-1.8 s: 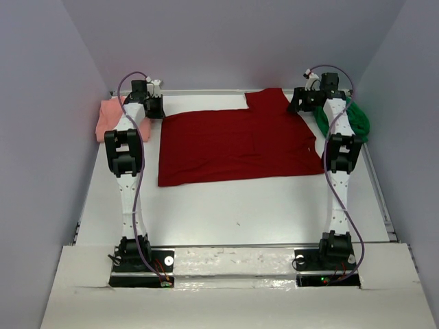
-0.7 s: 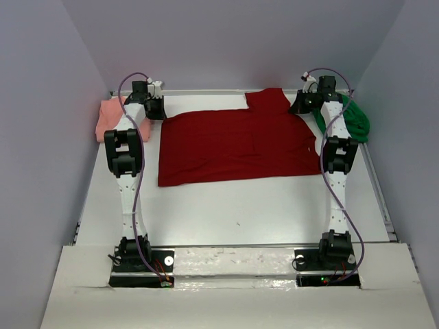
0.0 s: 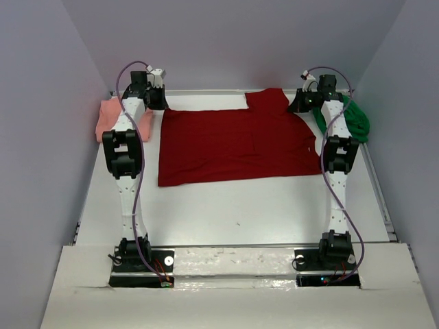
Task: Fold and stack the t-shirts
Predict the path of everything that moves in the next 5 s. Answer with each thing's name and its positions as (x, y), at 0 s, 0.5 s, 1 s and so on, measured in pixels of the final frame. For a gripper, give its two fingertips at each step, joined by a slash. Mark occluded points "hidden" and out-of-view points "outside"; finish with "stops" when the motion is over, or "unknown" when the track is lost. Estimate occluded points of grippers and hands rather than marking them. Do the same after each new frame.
dark red t-shirt: (240, 141) (239, 141) (239, 141) (239, 142) (239, 144) (241, 147) (242, 150) (243, 151) stops
robot's left gripper: (169, 106)/(169, 106) (166, 104)/(166, 104) (164, 106)/(164, 106) (165, 108)/(165, 108) (164, 107)/(164, 107) (163, 117)/(163, 117) (165, 132)/(165, 132) (163, 135)/(163, 135) (163, 141)/(163, 141) stops
robot's right gripper: (287, 110)/(287, 110) (289, 106)/(289, 106) (290, 112)/(290, 112) (294, 112)/(294, 112) (296, 115)/(296, 115) (297, 121)/(297, 121) (297, 126)/(297, 126) (297, 133)/(297, 133) (299, 137)/(299, 137) (300, 142)/(301, 142) (296, 135)/(309, 129)

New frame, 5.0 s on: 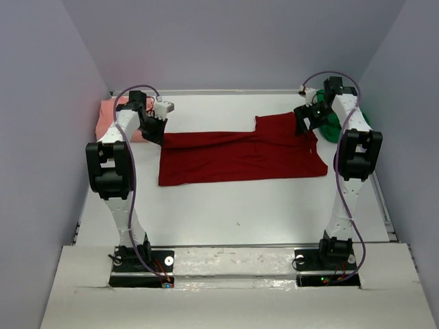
robot's left gripper: (164, 144)/(164, 144) (165, 139)/(165, 139) (163, 137)/(163, 137) (163, 134)/(163, 134) (167, 133)/(167, 133) (166, 133)/(166, 133) (165, 138)/(165, 138) (168, 151)/(168, 151) (168, 159)/(168, 159) (164, 159)/(164, 159) (162, 151)/(162, 151)
robot's right gripper: (296, 135)/(309, 129) (298, 128)/(312, 122) (295, 133)/(309, 128) (293, 137)/(307, 132) (293, 140)/(306, 135) (292, 139)/(306, 134) (292, 139)/(306, 134) (295, 138)/(310, 133) (297, 142)/(312, 135) stops

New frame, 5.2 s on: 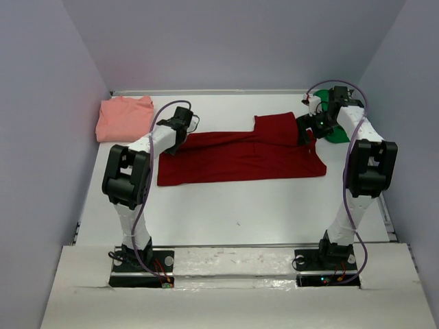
robot's left gripper: (161, 149)/(161, 149) (161, 146)/(161, 146) (163, 133)/(163, 133) (160, 127)/(160, 127) (160, 125)/(160, 125) (159, 135)/(159, 135) (160, 138)/(160, 138) (161, 143)/(161, 143) (162, 144)/(162, 144) stops
robot's right gripper: (298, 144)/(312, 138) (297, 144)/(312, 138) (297, 147)/(311, 141) (296, 147)/(311, 141) (295, 148)/(310, 142) (293, 147)/(308, 142) (293, 148)/(308, 143) (293, 147)/(308, 142) (294, 144)/(309, 139) (291, 118)/(303, 115) (290, 122)/(296, 121)

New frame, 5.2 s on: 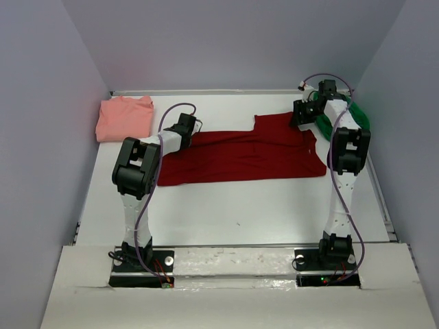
robot's right gripper: (289, 125)/(295, 124) (289, 117)/(296, 116) (290, 118)/(295, 117) (287, 120)/(287, 120) (287, 123)/(287, 123) (291, 118)/(291, 118) (291, 127)/(291, 127) (294, 130)/(294, 130) (292, 145)/(292, 145) (292, 160)/(292, 160) (288, 168)/(296, 165)

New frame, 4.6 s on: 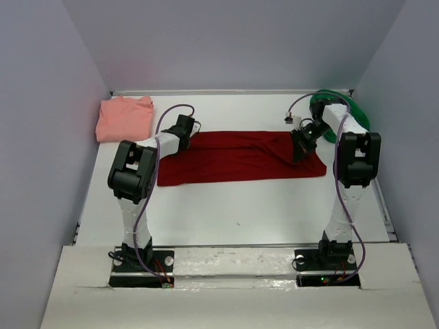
robot's left gripper: (161, 148)/(161, 148) (161, 148)/(161, 148) (160, 146)/(160, 146) (149, 141)/(162, 154) (145, 136)/(161, 149) (115, 128)/(139, 134) (107, 151)/(131, 155) (104, 155)/(128, 158) stops
robot's right gripper: (293, 162)/(293, 162) (286, 169)/(297, 165) (285, 163)/(297, 159) (289, 162)/(301, 156) (288, 159)/(300, 153) (276, 153)/(281, 151) (271, 146)/(276, 144) (270, 145)/(275, 143) (273, 145)/(273, 145) (273, 147)/(273, 147) (275, 151)/(275, 151)

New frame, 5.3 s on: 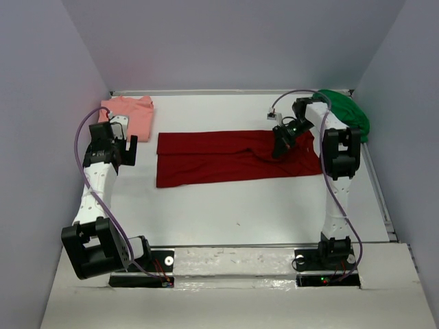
dark red t-shirt: (238, 156) (238, 156) (238, 156) (238, 157) (238, 158) (238, 158) (238, 157) (238, 157) (237, 156) (230, 149) (226, 147)
robot's left gripper: (104, 155)/(129, 157) (105, 154)/(129, 157) (105, 156)/(130, 159) (106, 157)/(131, 160) (107, 157)/(132, 160) (109, 157)/(133, 160) (115, 152)/(139, 157) (119, 154)/(142, 158) (119, 155)/(142, 160) (117, 154)/(140, 159) (120, 157)/(143, 162)
robot's right gripper: (272, 158)/(272, 158) (265, 166)/(265, 166) (262, 170)/(262, 170) (256, 172)/(256, 172) (253, 175)/(256, 172) (253, 153)/(258, 147) (289, 153)/(289, 153) (295, 159)/(295, 159) (294, 157)/(294, 157) (283, 134)/(283, 134) (270, 115)/(270, 115)

